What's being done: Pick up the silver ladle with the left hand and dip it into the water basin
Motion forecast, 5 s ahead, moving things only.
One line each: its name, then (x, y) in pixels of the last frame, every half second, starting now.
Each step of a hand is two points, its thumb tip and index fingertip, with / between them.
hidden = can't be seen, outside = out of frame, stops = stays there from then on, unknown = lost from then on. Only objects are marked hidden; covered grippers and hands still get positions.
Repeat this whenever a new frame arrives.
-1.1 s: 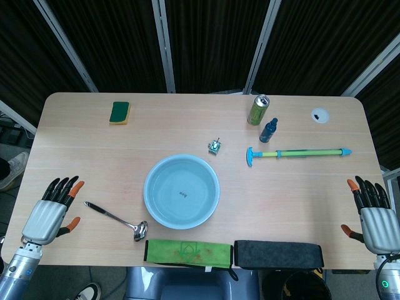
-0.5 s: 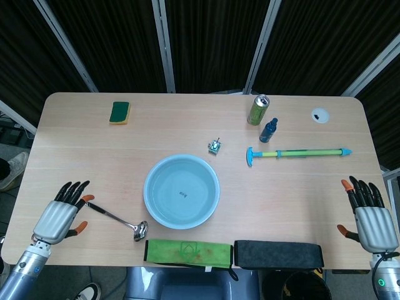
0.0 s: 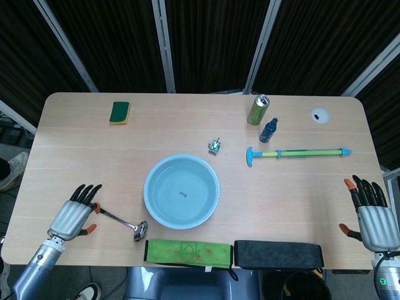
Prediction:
silver ladle with black handle: (120, 221) (120, 221) (120, 221) (120, 221) (120, 221) (120, 221) (121, 227) (123, 239) (135, 230) (149, 205) (164, 195)
left robot hand: (96, 225)/(97, 213) (105, 223)/(107, 216) (109, 223)/(111, 216) (109, 221)/(111, 215) (109, 220)/(111, 215) (108, 218)/(109, 215) (110, 225)/(111, 221) (110, 237)/(111, 233) (123, 227)/(123, 224) (137, 202)/(138, 198) (152, 191)/(153, 188)
right robot hand: (339, 224)/(345, 179) (344, 223)/(352, 178) (347, 221)/(356, 176) (347, 221)/(355, 175) (346, 221)/(355, 175) (346, 221)/(354, 176) (345, 223)/(353, 178) (346, 226)/(355, 181) (348, 227)/(358, 181) (354, 223)/(366, 177) (355, 220)/(368, 174)

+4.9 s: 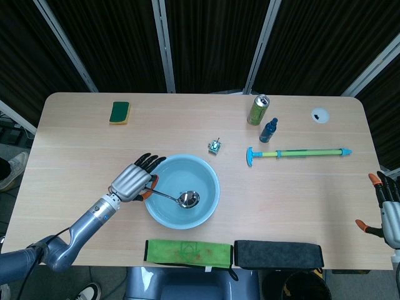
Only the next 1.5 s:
silver ladle with black handle: (164, 195) (164, 194) (158, 190) (150, 185)
left robot hand: (151, 191)/(152, 188) (152, 190)/(153, 187) (146, 187)/(148, 184) (139, 182)/(140, 178)
right robot hand: (356, 220)/(369, 174) (354, 220)/(366, 174) (352, 220)/(364, 174) (351, 221)/(361, 175)

